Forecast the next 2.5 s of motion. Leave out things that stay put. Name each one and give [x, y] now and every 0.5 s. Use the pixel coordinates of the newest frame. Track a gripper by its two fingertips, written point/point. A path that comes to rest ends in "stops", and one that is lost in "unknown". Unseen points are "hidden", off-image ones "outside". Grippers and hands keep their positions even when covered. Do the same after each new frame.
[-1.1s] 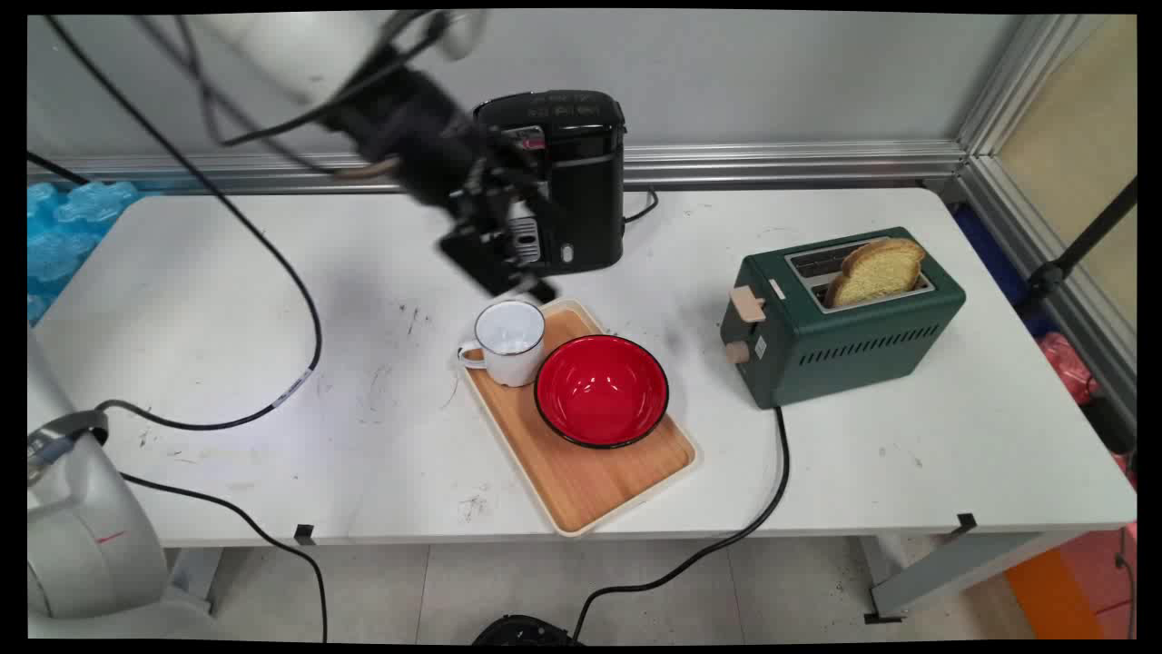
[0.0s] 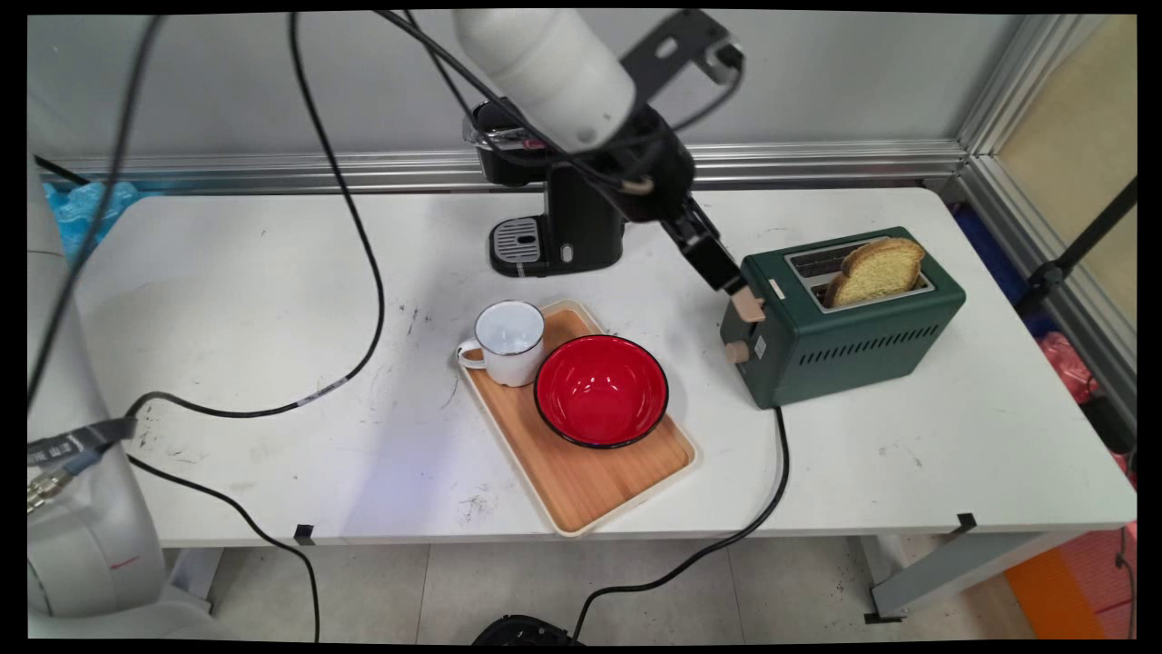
beige toaster lever: [748, 303] [748, 303] [747, 305] [743, 313] [740, 324] [739, 331]
robot gripper: [735, 294]/[744, 287] [754, 304]/[765, 297] [749, 308]/[759, 301] [751, 316]/[760, 311] [749, 326]/[758, 321] [748, 334]/[757, 329]

